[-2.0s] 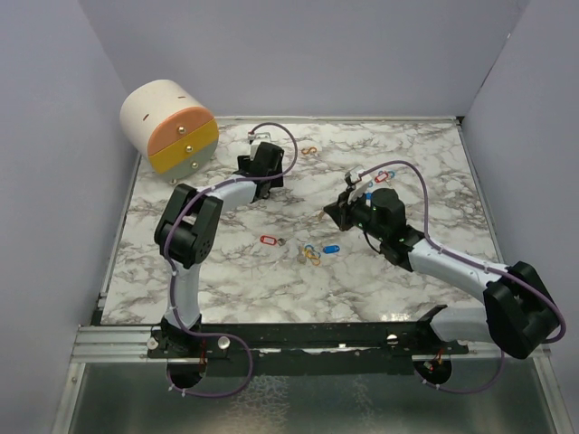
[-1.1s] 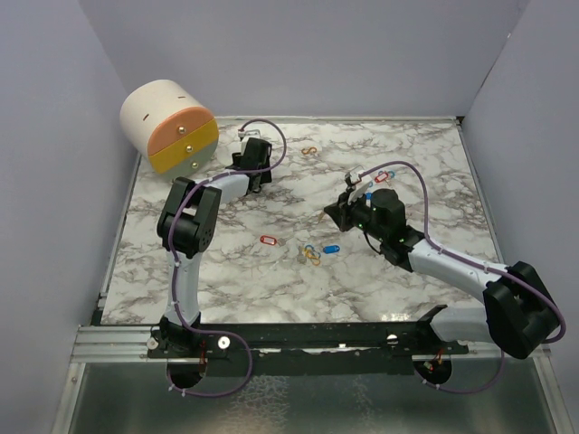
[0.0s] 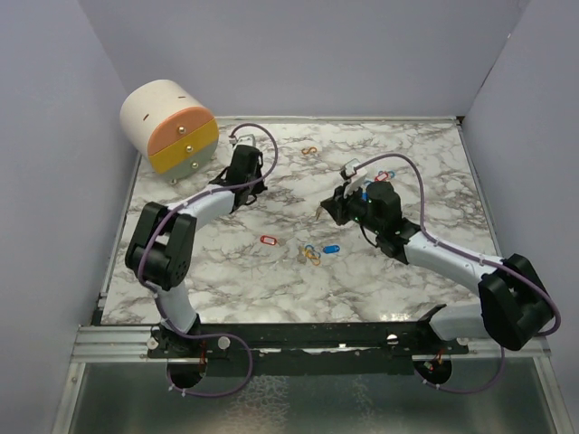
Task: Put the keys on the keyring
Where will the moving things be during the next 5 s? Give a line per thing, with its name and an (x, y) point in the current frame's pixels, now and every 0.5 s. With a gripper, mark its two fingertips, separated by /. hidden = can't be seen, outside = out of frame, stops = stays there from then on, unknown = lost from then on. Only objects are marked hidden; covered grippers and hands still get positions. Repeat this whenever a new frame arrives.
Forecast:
brass key with yellow tag: (319, 210) (310, 206) (306, 207) (303, 207) (303, 207) (304, 207) (303, 210) stops
small reddish carabiner: hidden (286, 190) (289, 192) (300, 198) (301, 198) (301, 194) (294, 189) (285, 184) (290, 201) (299, 207) (299, 206)
robot's left gripper: (259, 183)/(260, 183) (278, 181)/(278, 181) (284, 191)/(285, 191) (297, 197)/(297, 197) (298, 198)/(299, 198) (300, 198)/(301, 198) (288, 190)/(289, 190) (281, 190)/(282, 190) (290, 201)/(290, 202) (295, 207)/(296, 207) (295, 207)/(296, 207)
robot's right gripper: (321, 203)/(322, 203) (307, 198)/(308, 197) (306, 199)/(307, 198) (304, 201)/(304, 200) (303, 201)/(304, 200) (304, 200)/(305, 200) (303, 203)/(304, 202) stops

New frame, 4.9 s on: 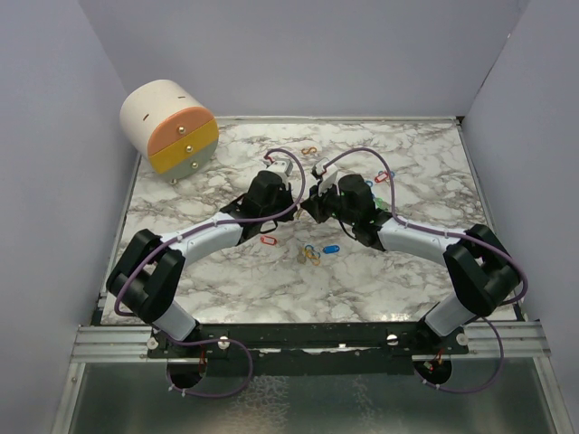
brass key with yellow tag: (300, 212) (300, 212) (299, 207) (303, 209) (308, 218) (308, 203) stops
robot's left gripper: (295, 207)/(296, 207) (296, 205)/(296, 205) (296, 204)/(297, 204) (296, 207)/(297, 207) (290, 205)/(307, 209) (275, 205)/(298, 208) (266, 209)/(295, 209) (264, 222)/(291, 223) stops
robot's right gripper: (300, 205)/(301, 204) (300, 205)/(301, 204) (302, 204)/(303, 203) (304, 201)/(305, 200) (307, 199)/(308, 198) (310, 200)/(312, 199) (305, 212)/(323, 205) (320, 235)/(333, 230) (322, 244)/(330, 241) (320, 246)/(326, 244) (321, 246)/(322, 246)

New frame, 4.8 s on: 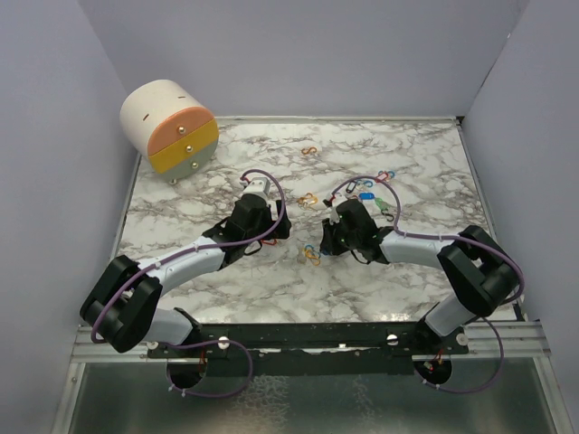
key with blue tag: (329, 250) (329, 240) (328, 230) (331, 225) stops
robot's left gripper: (264, 222)/(290, 223) (269, 212)/(295, 213) (288, 166)/(315, 170) (293, 147)/(319, 152) (297, 145)/(321, 151) (296, 147)/(320, 154) (301, 144)/(324, 151) (302, 148)/(324, 156) (307, 154)/(328, 163) (302, 154)/(324, 161) (302, 153)/(318, 158)
robot's right gripper: (321, 247)/(323, 246) (322, 233)/(323, 233) (329, 221)/(330, 220) (332, 215)/(333, 215) stops

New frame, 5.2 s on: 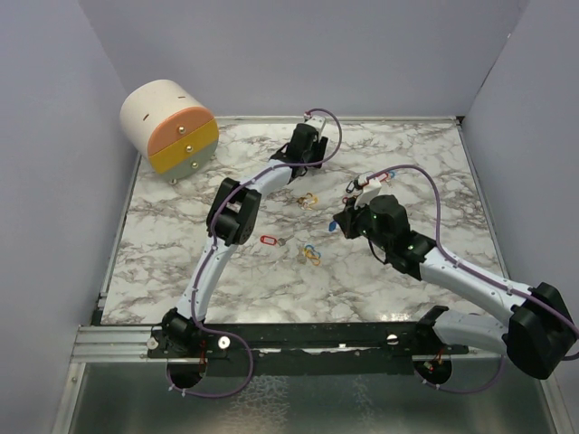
orange S-shaped carabiner: hidden hidden hidden hidden (310, 158) (318, 186) (320, 201) (324, 211) hidden hidden hidden
robot's left gripper: (303, 152)/(318, 156) (305, 151)/(317, 155) (308, 150)/(317, 153) (312, 151)/(314, 151) (305, 164)/(305, 164) (312, 183)/(313, 183) (316, 205)/(317, 205) (321, 211)/(321, 212) (327, 214)/(327, 214) stops

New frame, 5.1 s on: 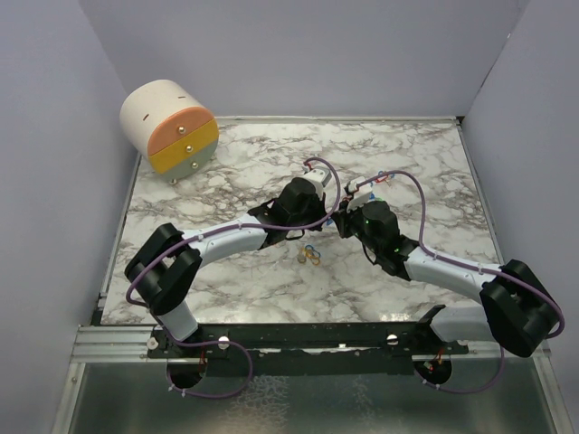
key with blue tag: (329, 221) (330, 222) (332, 222) (338, 215) (337, 217) hidden (371, 225) hidden hidden (373, 223) (373, 223)
robot's left gripper: (326, 216)/(327, 216) (326, 215)/(326, 215) (321, 211)/(331, 215) (313, 208)/(333, 215) (295, 205)/(323, 212) (280, 209)/(310, 214) (279, 209)/(310, 213) (271, 215)/(301, 219) (264, 222)/(293, 224) (262, 223)/(292, 226) (259, 222)/(288, 223)
robot's right gripper: (331, 213)/(332, 213) (333, 212)/(334, 211) (335, 210)/(336, 209) (337, 209)/(338, 209) (341, 210)/(342, 210) (359, 207)/(361, 207) (358, 205)/(379, 206) (320, 228)/(338, 221) (304, 246)/(315, 239) (302, 258)/(308, 253) (301, 263)/(307, 258)

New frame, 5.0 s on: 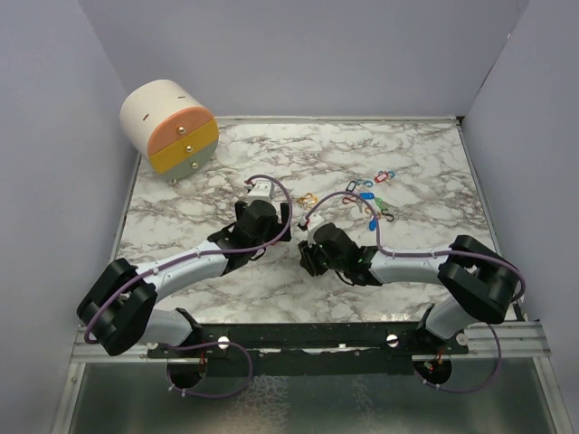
brass key with yellow tag: (308, 199) (308, 199) (308, 199) (308, 199) (308, 199) (308, 199) hidden hidden hidden (322, 204) hidden
silver key with yellow tag: hidden hidden (303, 254) (317, 237) (331, 221) (337, 219) stops
robot's left gripper: (259, 222)/(288, 223) (256, 222)/(285, 223) (255, 222)/(284, 224) (256, 226)/(284, 228) (280, 205)/(307, 209) (291, 204)/(317, 209) (299, 198)/(324, 204) (303, 202)/(328, 207) (315, 206)/(338, 213) (308, 205)/(332, 212) (309, 196)/(334, 202)
robot's right gripper: (301, 263)/(307, 258) (302, 263)/(306, 261) (302, 256)/(303, 256) (311, 233)/(312, 233) (331, 213)/(333, 213) (340, 212)/(341, 212) stops

